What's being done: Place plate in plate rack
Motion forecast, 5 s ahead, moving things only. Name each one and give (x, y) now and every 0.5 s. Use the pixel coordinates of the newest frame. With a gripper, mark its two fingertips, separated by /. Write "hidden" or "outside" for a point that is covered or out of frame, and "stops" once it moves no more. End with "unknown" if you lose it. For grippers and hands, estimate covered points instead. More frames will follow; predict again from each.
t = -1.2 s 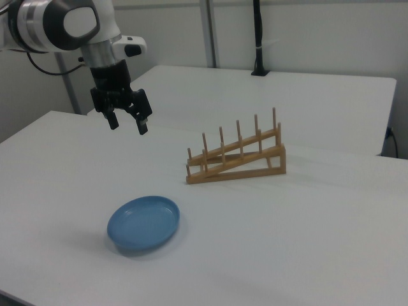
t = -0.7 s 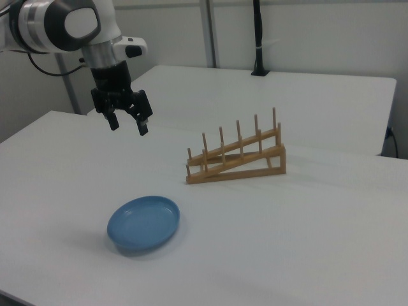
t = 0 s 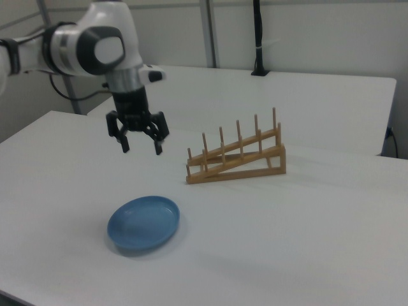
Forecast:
blue plate: (143, 223) (143, 222) (143, 221) (142, 221) (168, 167) (194, 113) (215, 87) (229, 97) (231, 106) (234, 115) (236, 123)
gripper: (158, 153)/(128, 151) (198, 204)/(170, 205) (189, 223)/(175, 223) (177, 218)/(175, 218) (187, 156)/(185, 156) (206, 99)/(205, 99) (231, 84)/(230, 84) (242, 94)/(241, 94) (254, 100)/(253, 101) (247, 107)/(246, 107) (244, 111)/(243, 112)

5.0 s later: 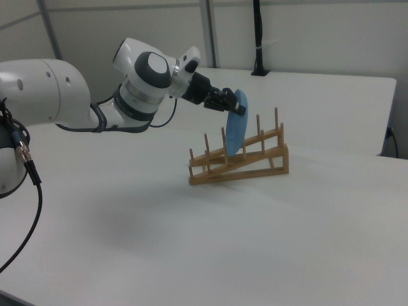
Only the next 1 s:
gripper: (244, 111)/(243, 112) (247, 110)/(236, 113) (230, 100)/(214, 100)

